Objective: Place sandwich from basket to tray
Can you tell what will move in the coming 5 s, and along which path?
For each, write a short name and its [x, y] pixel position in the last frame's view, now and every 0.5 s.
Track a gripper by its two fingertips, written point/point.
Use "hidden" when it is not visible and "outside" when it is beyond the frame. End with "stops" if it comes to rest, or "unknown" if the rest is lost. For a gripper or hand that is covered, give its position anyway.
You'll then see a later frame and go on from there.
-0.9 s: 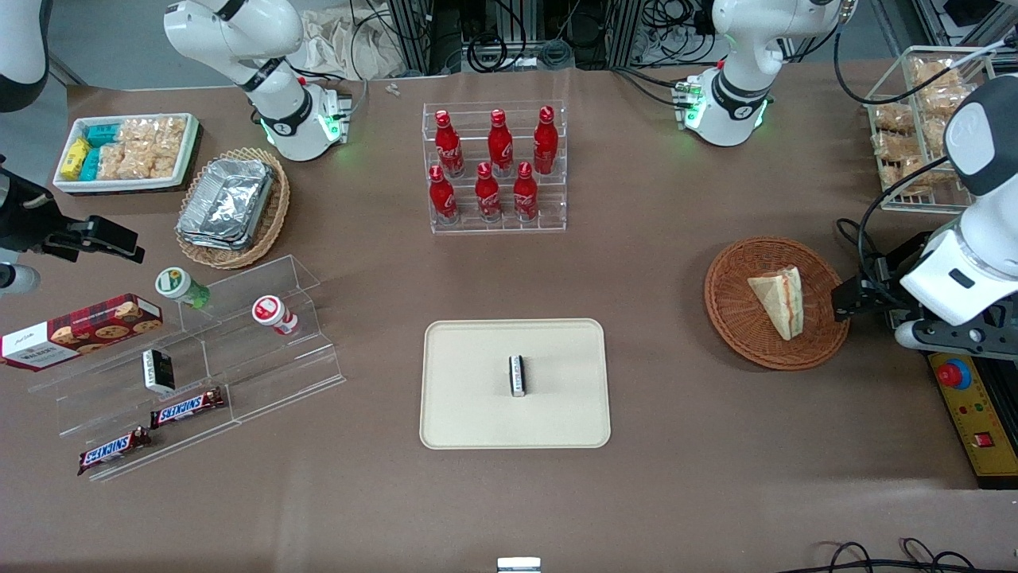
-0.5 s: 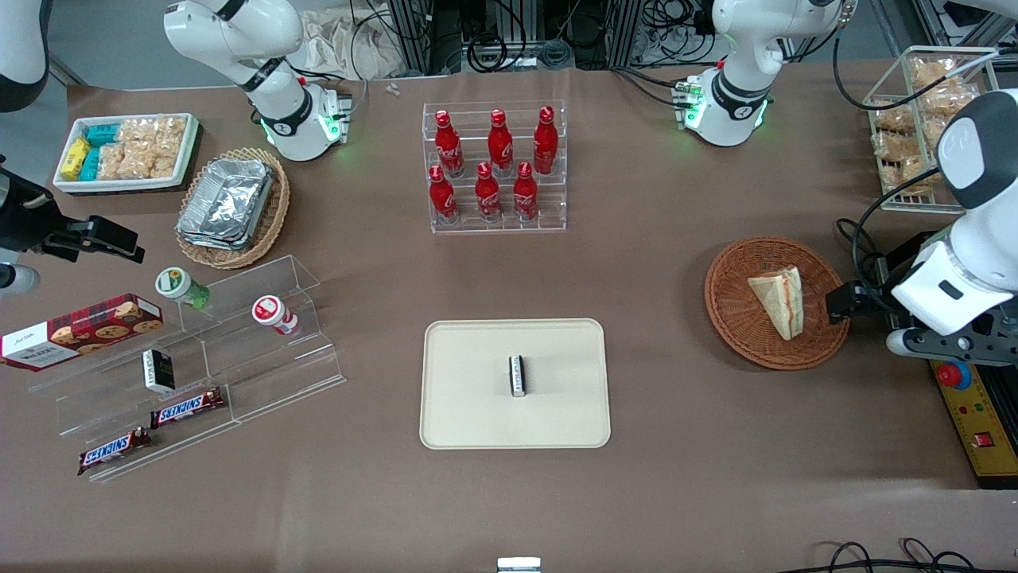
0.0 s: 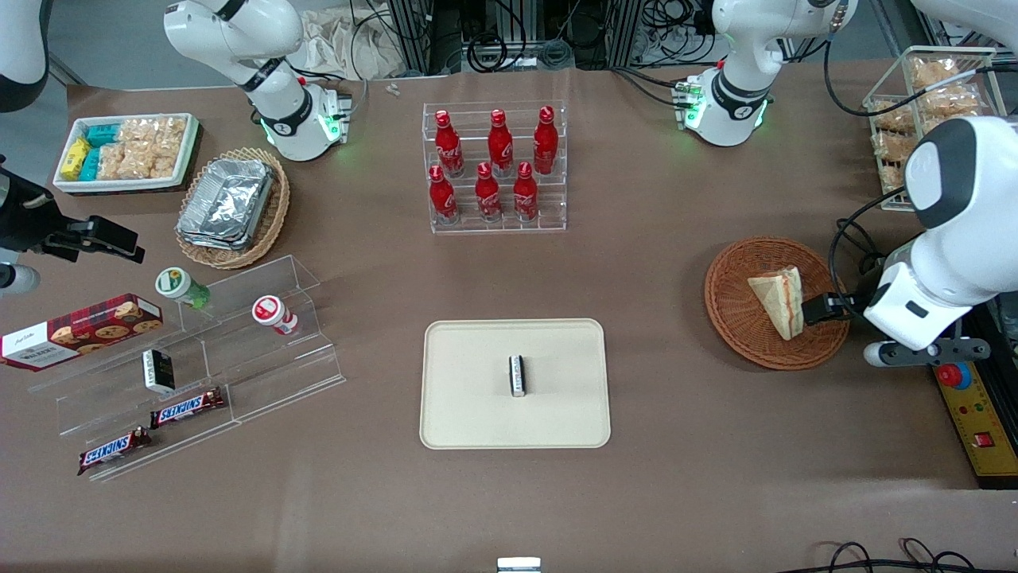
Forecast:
gripper: [809, 322]/[867, 318] [778, 320]/[822, 305] [774, 310]/[816, 294] [773, 308]/[813, 292] [764, 305]/[803, 289] [760, 305]/[797, 290] [768, 312]/[805, 294] [776, 303]/[813, 285] [762, 311]/[793, 288] [761, 309]/[780, 295] [776, 306]/[787, 298]

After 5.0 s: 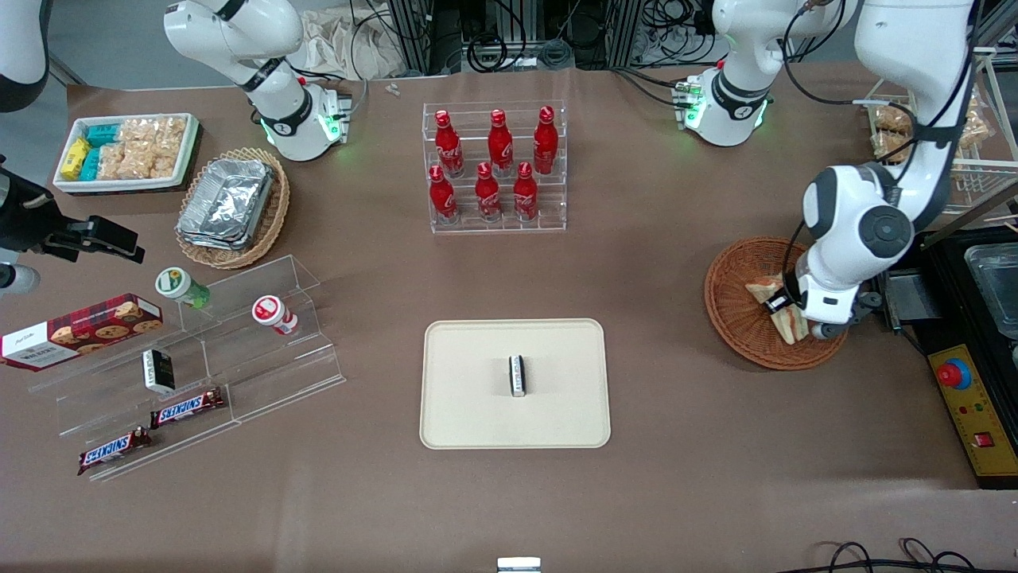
triangular sandwich: [781, 306] [787, 308] [701, 335] hidden hidden hidden hidden hidden hidden hidden [592, 382]
gripper: [773, 306]/[785, 298] [823, 301]/[834, 297] [678, 328]/[688, 325] [611, 366]/[621, 364] [594, 370]/[603, 369] [589, 372]/[598, 371] [585, 379]/[601, 378] [573, 382]/[616, 378] [607, 386]/[654, 377] [677, 350]/[729, 339] [789, 301]/[849, 293]

